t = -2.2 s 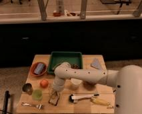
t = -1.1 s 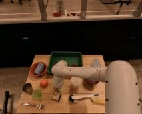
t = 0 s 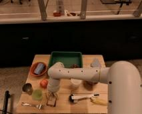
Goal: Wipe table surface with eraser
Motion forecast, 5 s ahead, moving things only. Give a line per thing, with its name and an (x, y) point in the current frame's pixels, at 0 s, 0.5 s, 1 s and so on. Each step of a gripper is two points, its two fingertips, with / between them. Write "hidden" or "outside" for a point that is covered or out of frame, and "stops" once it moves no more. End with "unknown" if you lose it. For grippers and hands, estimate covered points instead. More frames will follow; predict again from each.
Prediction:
wooden block eraser: (52, 100) (58, 99) (56, 97) (54, 97) (54, 101) (57, 100) (58, 97) (53, 96) (54, 100) (58, 100) (57, 95)
robot's right gripper: (51, 99)/(50, 99) (58, 99)/(57, 99) (58, 95)/(57, 95) (53, 94)/(52, 94) (50, 101)/(49, 101) (58, 101)/(57, 101) (58, 96)/(57, 95) (51, 95)/(50, 95) (51, 102)/(50, 102) (57, 100)/(56, 100) (56, 95)/(55, 95)

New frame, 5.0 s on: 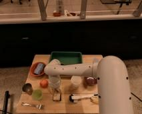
wooden block eraser: (57, 95) (52, 96) (54, 101) (58, 99) (56, 97) (55, 96) stops
robot's right gripper: (56, 95)/(55, 95) (51, 96)/(50, 96) (53, 101)/(52, 101) (57, 99)/(56, 99) (55, 96)/(54, 96) (54, 95)/(53, 95) stops

